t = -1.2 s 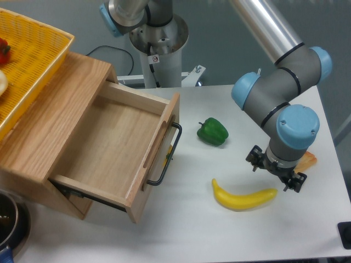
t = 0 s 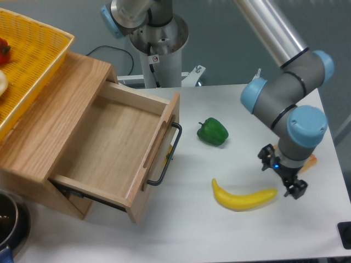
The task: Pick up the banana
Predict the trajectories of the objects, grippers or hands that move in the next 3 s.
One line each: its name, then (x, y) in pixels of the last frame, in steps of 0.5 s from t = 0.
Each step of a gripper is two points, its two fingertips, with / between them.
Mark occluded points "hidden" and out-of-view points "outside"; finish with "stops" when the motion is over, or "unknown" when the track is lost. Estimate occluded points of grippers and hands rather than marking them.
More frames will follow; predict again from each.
gripper: (288, 192)/(267, 168) (272, 198)/(254, 174) (262, 205)/(245, 180) (260, 207)/(244, 184) (260, 207)/(247, 187) (259, 204)/(250, 191) (258, 201)/(253, 193)

